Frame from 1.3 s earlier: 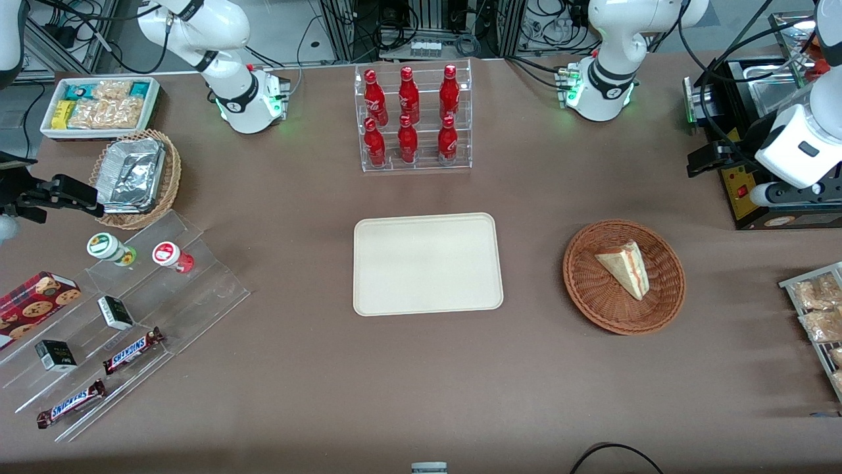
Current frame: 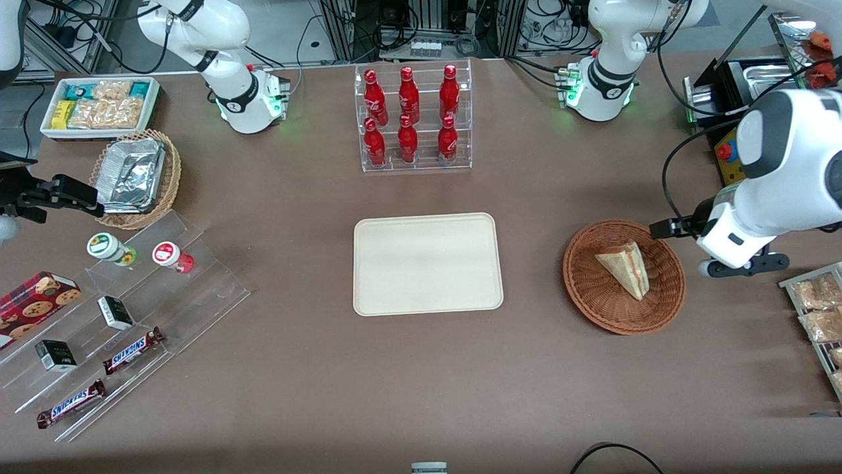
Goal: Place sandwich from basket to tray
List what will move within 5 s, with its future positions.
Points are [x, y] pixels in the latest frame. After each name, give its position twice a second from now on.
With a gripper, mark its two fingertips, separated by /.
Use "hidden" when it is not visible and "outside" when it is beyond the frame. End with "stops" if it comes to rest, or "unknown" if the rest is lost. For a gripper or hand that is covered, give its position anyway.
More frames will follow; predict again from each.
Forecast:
triangular sandwich: [626, 269] [626, 269] [626, 269] [626, 269] [626, 269] [626, 269] [628, 264] [607, 260] [546, 258] [477, 258] [436, 257]
gripper: [655, 235]/[698, 229] [640, 247]/[677, 233] [631, 253]/[660, 231] [627, 260]/[652, 238] [614, 267]/[639, 245] [612, 267]/[631, 250] [618, 258]/[626, 252] [613, 245]/[619, 241] [542, 233]/[549, 231] [474, 234]/[481, 233] [431, 232]/[438, 232]

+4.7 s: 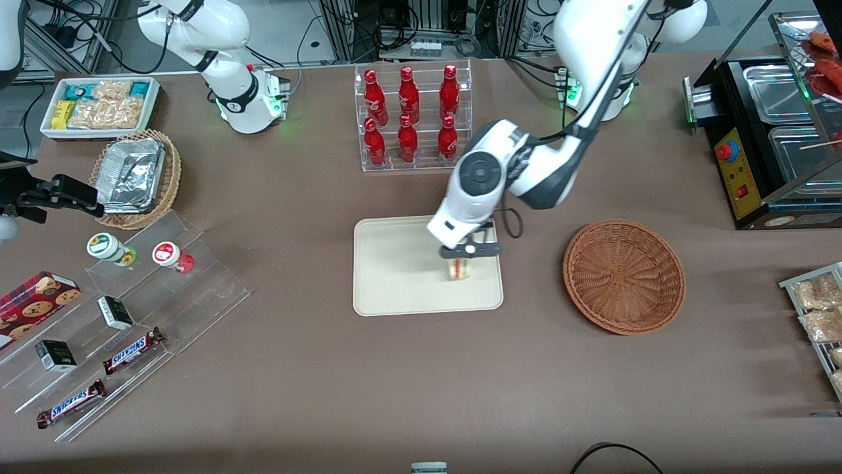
triangular sandwich: [458, 258] [427, 257] [429, 261] [431, 265] stops
gripper: [458, 234]/[464, 233] [427, 234]/[433, 234] [426, 243]/[432, 243] [431, 250]/[438, 249] [430, 252]/[436, 252] [423, 253]/[441, 251] [410, 249]/[446, 246] [435, 230]/[477, 228] [498, 237]/[542, 237] [556, 225]/[602, 226] [600, 210]/[647, 211]

